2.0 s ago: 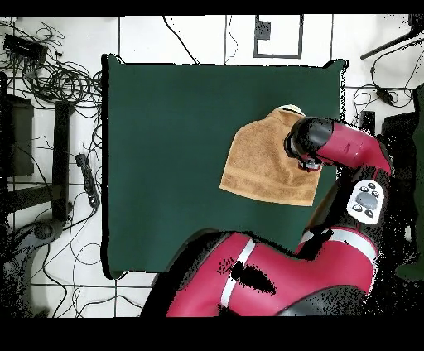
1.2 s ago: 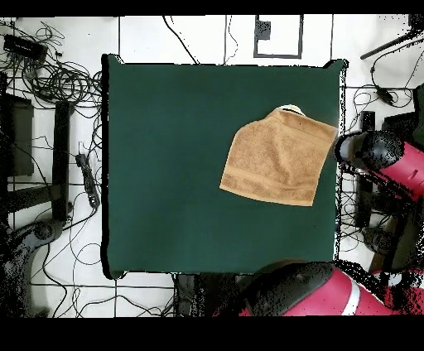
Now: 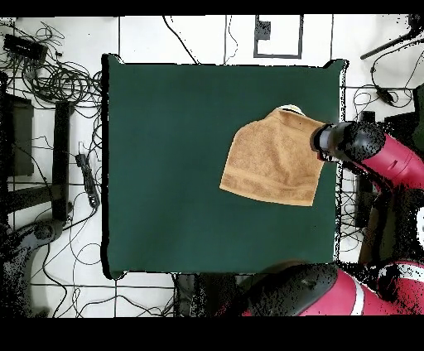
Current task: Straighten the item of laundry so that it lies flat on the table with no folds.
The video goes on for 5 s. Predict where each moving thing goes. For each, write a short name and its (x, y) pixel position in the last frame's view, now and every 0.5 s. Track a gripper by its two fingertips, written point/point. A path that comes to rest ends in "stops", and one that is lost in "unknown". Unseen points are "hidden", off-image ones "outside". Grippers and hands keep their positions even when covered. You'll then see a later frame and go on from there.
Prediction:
gripper: (327, 139)/(325, 152) (323, 144)/(320, 157) (321, 147)/(319, 160) (319, 152)/(316, 165) (313, 158)/(311, 171) (306, 163)/(303, 176) (296, 165)/(294, 177) (294, 168)/(292, 181) (291, 170)/(289, 183) (286, 176)/(284, 189) (282, 179)/(280, 192)

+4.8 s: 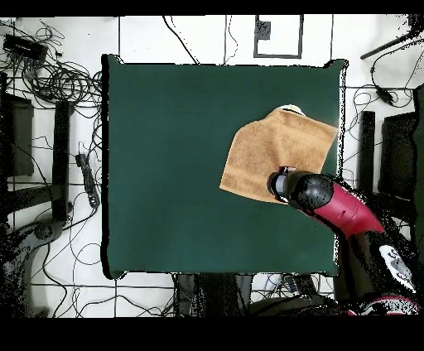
gripper: (284, 178)/(282, 190) (278, 184)/(276, 196) (275, 188)/(272, 200) (274, 188)/(272, 199) (274, 188)/(272, 199) (273, 192)/(273, 192) (273, 192)/(273, 192) (273, 192)/(273, 192) (273, 192)/(273, 192) (273, 192)/(273, 192) (269, 193)/(269, 193)

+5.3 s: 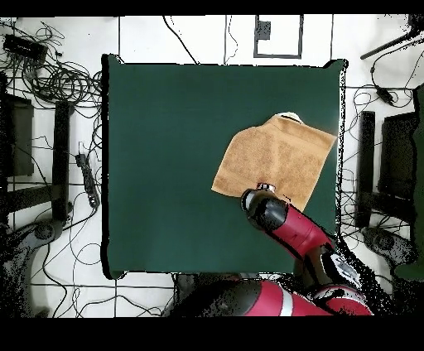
tan towel: (273, 164) (273, 164) (273, 165) (271, 170) (266, 180) (261, 188) (253, 203) (249, 211) (252, 207) (252, 206) (245, 207)
gripper: (265, 197)/(265, 197) (265, 197)/(265, 197) (265, 198)/(265, 198) (261, 205)/(261, 205) (255, 214)/(255, 214) (251, 220)/(251, 221) (244, 236)/(244, 236) (254, 235)/(254, 235) (258, 220)/(258, 220) (256, 219)/(256, 219) (243, 220)/(243, 220)

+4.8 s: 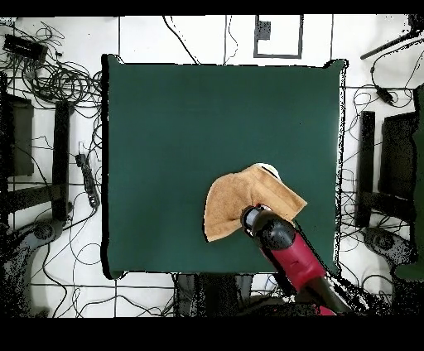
tan towel: (252, 206) (238, 207) (225, 212) (224, 208) (226, 206) (226, 205) (222, 205) (205, 199) (194, 194) (192, 191) (192, 191)
gripper: (255, 219)/(255, 219) (233, 224)/(233, 224) (210, 240)/(210, 240) (217, 220)/(217, 220) (225, 213)/(225, 213) (220, 211)/(220, 211) (204, 212)/(204, 212) (178, 208)/(178, 208) (168, 195)/(168, 195) (172, 182)/(160, 187) (173, 179)/(161, 185)

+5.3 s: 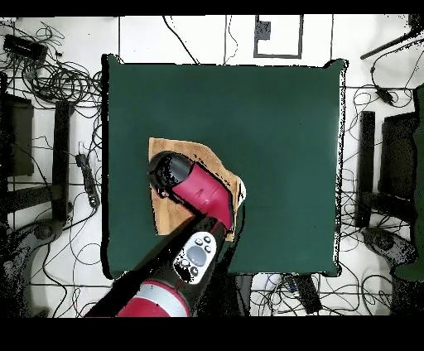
gripper: (184, 187)/(172, 193) (230, 207)/(217, 213) (266, 195)/(253, 200) (304, 163)/(289, 168) (303, 152)/(289, 158) (296, 136)/(282, 143) (289, 124)/(275, 131) (282, 127)/(270, 134) (273, 130)/(261, 137) (264, 123)/(252, 131) (261, 119)/(249, 127)

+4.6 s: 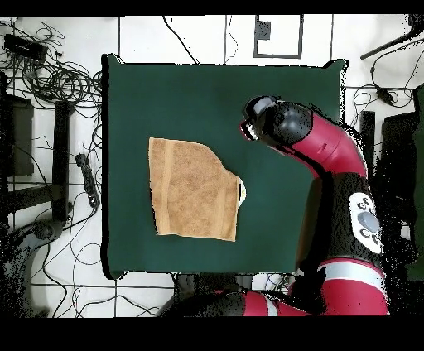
gripper: (263, 121)/(251, 129) (260, 119)/(248, 127) (251, 120)/(240, 128) (238, 118)/(227, 127) (241, 126)/(230, 134) (238, 142)/(227, 150) (233, 149)/(222, 157) (227, 156)/(217, 164) (228, 161)/(218, 168) (224, 163)/(224, 163) (224, 163)/(224, 163)

